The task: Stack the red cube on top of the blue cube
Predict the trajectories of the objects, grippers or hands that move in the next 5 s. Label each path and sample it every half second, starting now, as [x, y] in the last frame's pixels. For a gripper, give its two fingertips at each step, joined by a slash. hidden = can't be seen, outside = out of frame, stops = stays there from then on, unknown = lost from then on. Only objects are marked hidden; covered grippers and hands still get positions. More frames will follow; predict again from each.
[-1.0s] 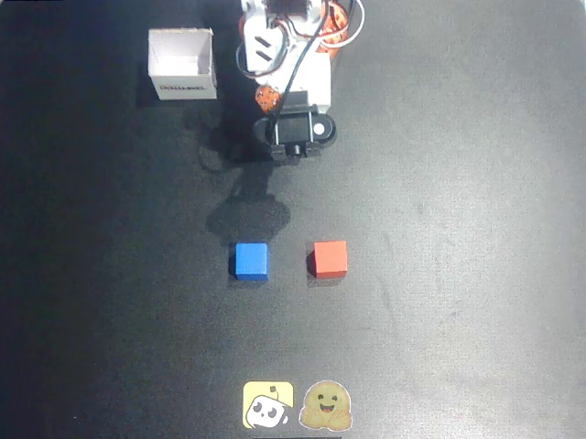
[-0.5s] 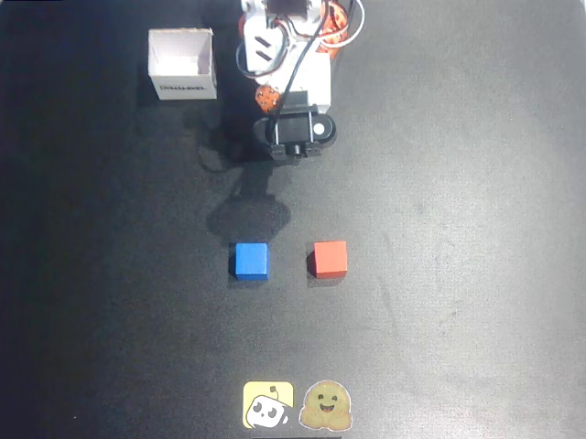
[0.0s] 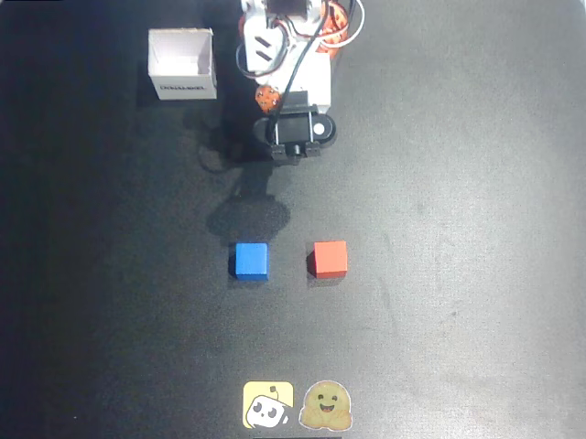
red cube: [331, 259] [331, 259] [331, 259] hidden [331, 259] [331, 259] [332, 259] hidden hidden [252, 230] hidden
robot gripper: [292, 162]/[299, 163] [294, 158]/[300, 159] [298, 177]/[314, 175] [304, 215]/[336, 212] [305, 245]/[352, 237] [305, 262]/[354, 253] [315, 262]/[351, 258] [289, 249]/[322, 247] [253, 232]/[287, 234] [235, 227]/[270, 231] [232, 245]/[268, 249]

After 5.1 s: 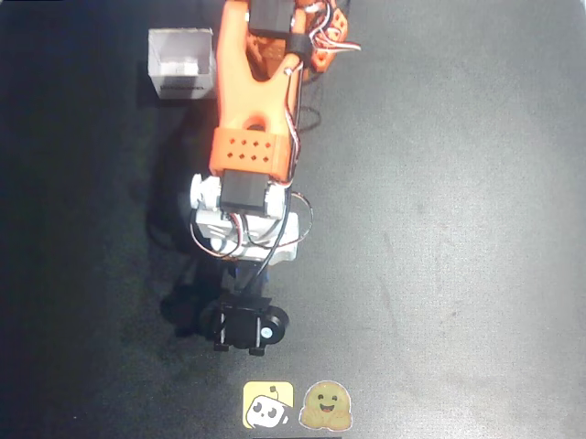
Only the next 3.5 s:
robot gripper: [232, 250]/[267, 253] [231, 253]/[267, 257] [222, 253]/[266, 256] [214, 252]/[265, 255] [222, 245]/[273, 247] [257, 216]/[290, 217] [284, 182]/[297, 182] [293, 168]/[300, 168]

